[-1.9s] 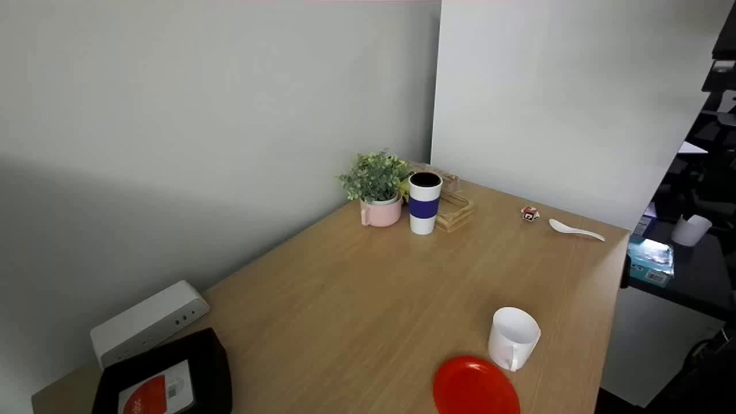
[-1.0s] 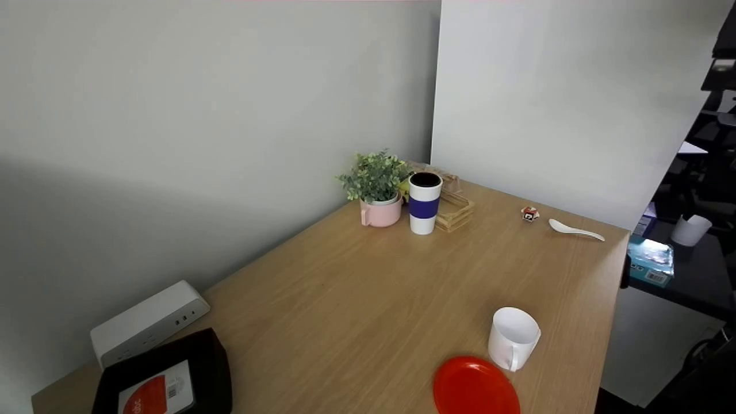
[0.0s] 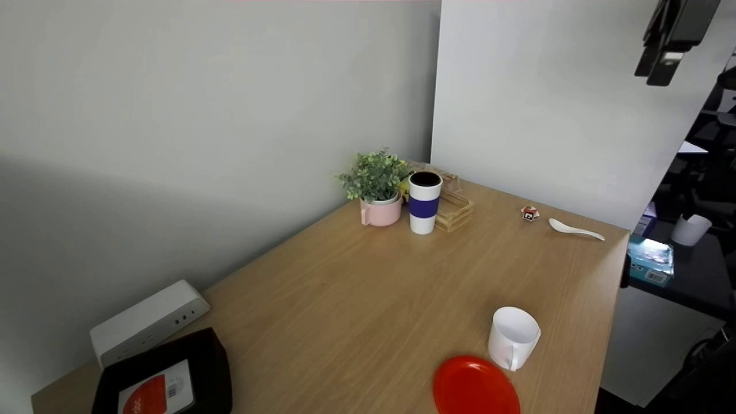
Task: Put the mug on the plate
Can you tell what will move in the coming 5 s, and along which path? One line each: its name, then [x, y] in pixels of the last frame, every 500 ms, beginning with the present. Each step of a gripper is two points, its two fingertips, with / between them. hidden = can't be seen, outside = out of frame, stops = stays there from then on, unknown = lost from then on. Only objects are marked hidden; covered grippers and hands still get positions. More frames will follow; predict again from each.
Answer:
gripper: [642, 76]/[655, 85] [635, 84]/[648, 93] [607, 117]/[620, 128] [577, 149]/[591, 164] [564, 152]/[578, 169] [532, 164]/[540, 185] [514, 201]/[518, 228] [512, 220]/[520, 248] [511, 226]/[520, 255] [512, 251]/[521, 283] [512, 255]/[520, 288]

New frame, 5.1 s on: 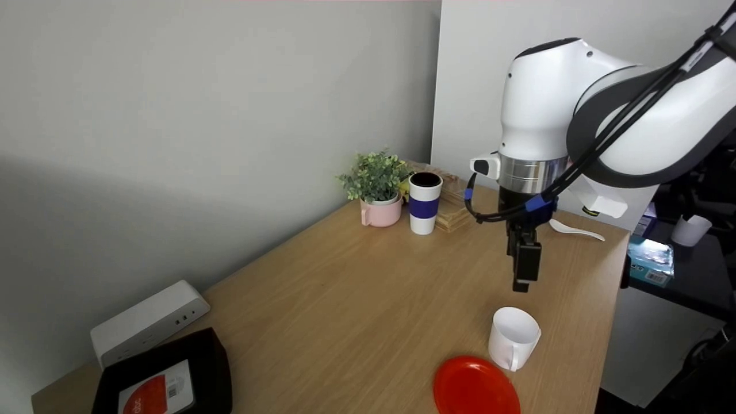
gripper: [512, 256]/[520, 289] [512, 265]/[517, 298] [505, 268]/[508, 301] [504, 268]/[508, 302] [511, 288]/[513, 321] [513, 302]/[513, 332] [513, 314]/[513, 327] [509, 318]/[509, 318] [506, 319]/[506, 319] stops

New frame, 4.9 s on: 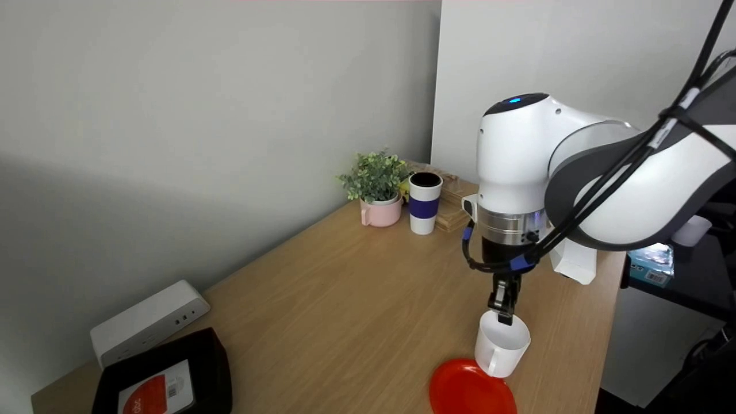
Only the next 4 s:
white mug: [501, 344] [504, 352] [511, 366] [505, 366] [500, 371] [495, 377] [491, 382] stops
gripper: [505, 321]/[505, 321] [505, 327]/[505, 327] [507, 337]/[507, 338] [500, 336]/[501, 337] [491, 349]/[491, 349] [482, 348]/[487, 367] [474, 332]/[481, 373] [480, 336]/[486, 384] [500, 345]/[504, 401]

